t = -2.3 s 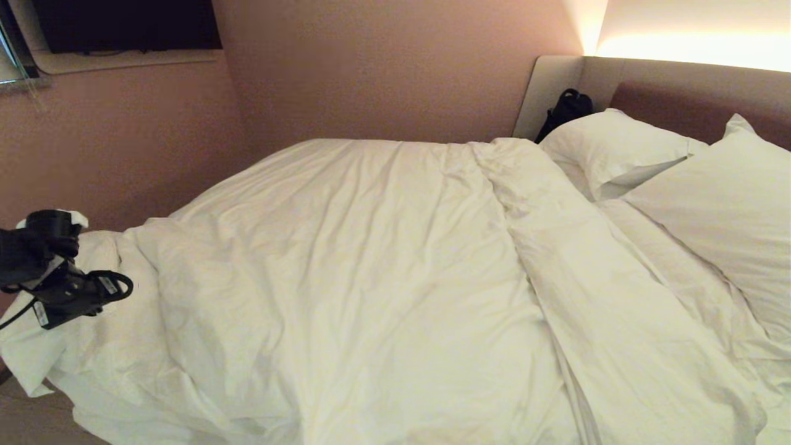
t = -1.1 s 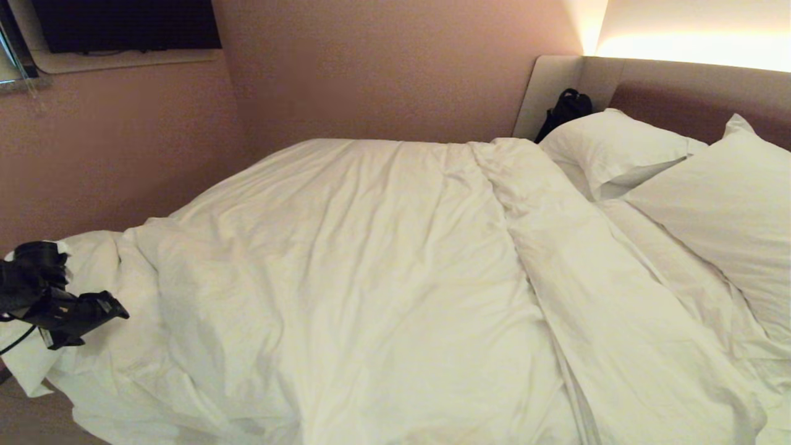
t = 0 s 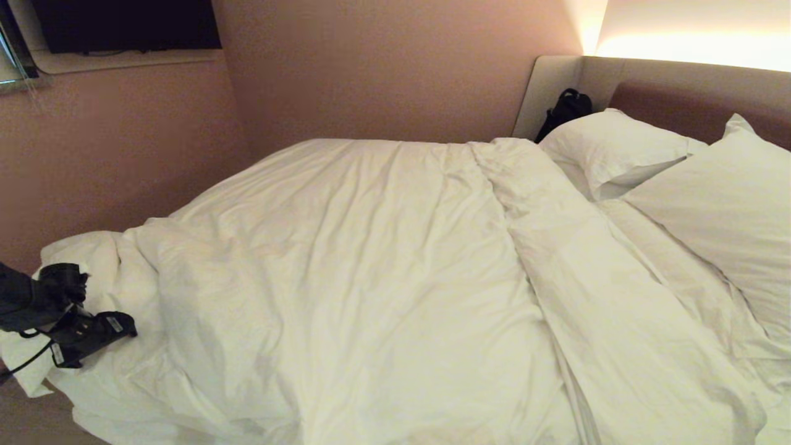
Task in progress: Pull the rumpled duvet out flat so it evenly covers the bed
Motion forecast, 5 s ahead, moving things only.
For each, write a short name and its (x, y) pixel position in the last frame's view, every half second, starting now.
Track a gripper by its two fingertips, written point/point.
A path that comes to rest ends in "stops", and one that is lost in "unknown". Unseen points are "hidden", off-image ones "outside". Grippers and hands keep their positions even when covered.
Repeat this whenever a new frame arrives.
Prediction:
robot's left gripper: (90, 359)/(144, 330) (92, 363)/(146, 334) (107, 354)/(131, 341) (116, 345)/(118, 344) (100, 329)/(102, 328) (61, 306)/(63, 305) (12, 293)/(14, 293) outside outside outside/(0, 313) outside/(14, 300)

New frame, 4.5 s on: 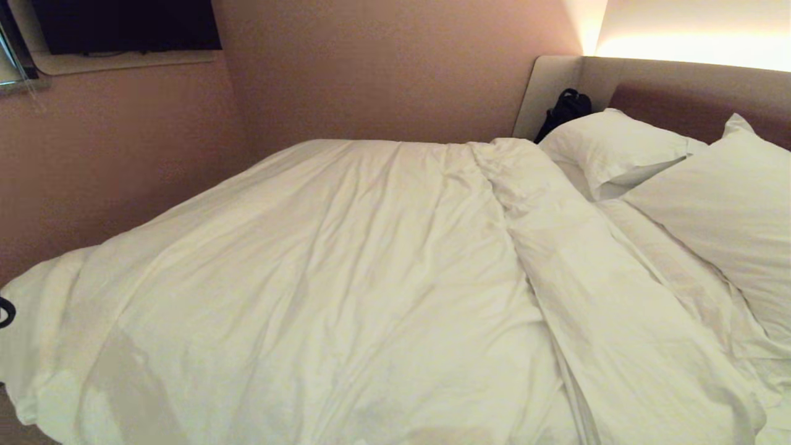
robot's left gripper: outside/(1, 313) outside/(14, 299) outside/(24, 281) outside/(37, 270) (20, 233)/(22, 232) outside outside outside outside outside outside

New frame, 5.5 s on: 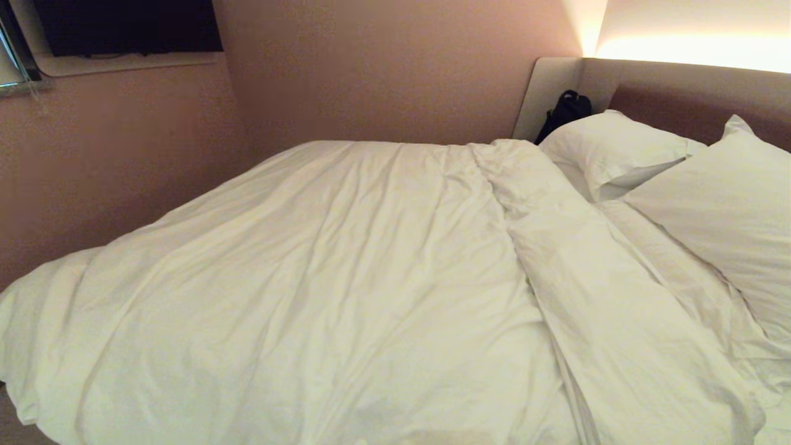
white duvet: (389, 310) (389, 310) (389, 310) (389, 310) (389, 310) (389, 310) (398, 310) (418, 310) (443, 308) (467, 307) (488, 306)

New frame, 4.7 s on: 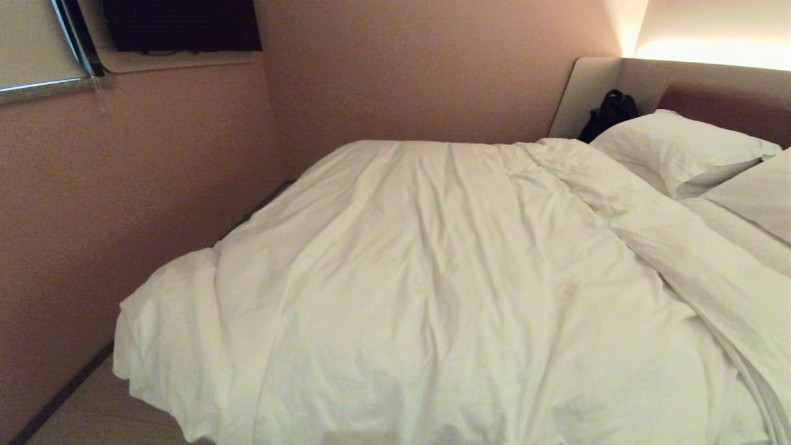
white duvet: (478, 307) (497, 306) (510, 304) (515, 304) (512, 307) stops
robot's left gripper: outside outside outside outside outside outside outside outside (89, 356)/(91, 355) (142, 333)/(144, 331) (128, 336)/(129, 335)

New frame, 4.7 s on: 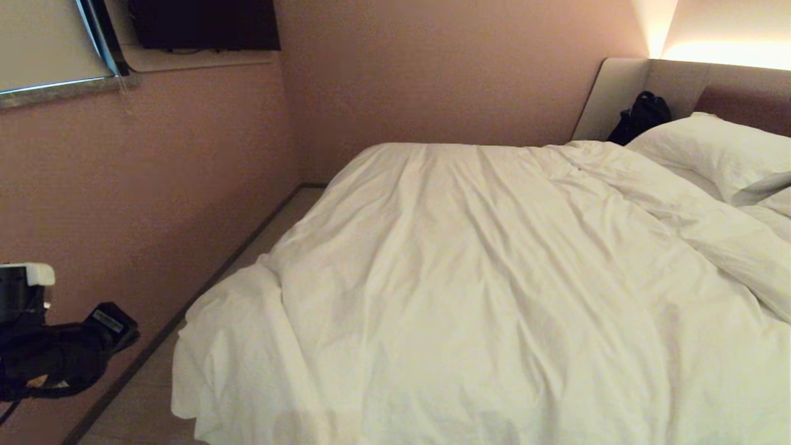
robot's left gripper: (143, 334)/(144, 332) (114, 344)/(115, 343) (120, 356)/(122, 355) (128, 367)/(129, 366) (137, 376)/(138, 376) (152, 368)/(153, 368) (180, 358)/(181, 358) (187, 362)/(197, 365) (181, 365)/(209, 379) (188, 361)/(222, 378) (197, 355)/(233, 374)

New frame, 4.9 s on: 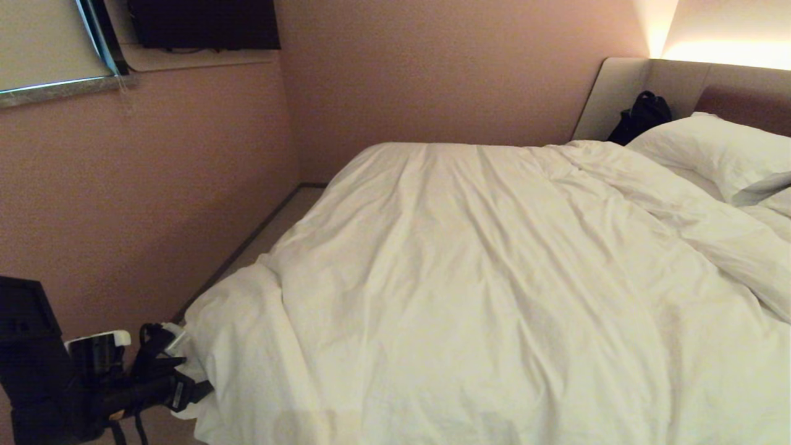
robot's left gripper: (193, 356)/(229, 375) (208, 358)/(228, 370) (217, 369)/(218, 370) (208, 378)/(210, 379) (205, 373)/(212, 377) (195, 359)/(222, 373) (207, 351)/(239, 370) (208, 353)/(243, 372) (215, 348)/(249, 367) (227, 355)/(237, 360) (231, 359)/(232, 360)

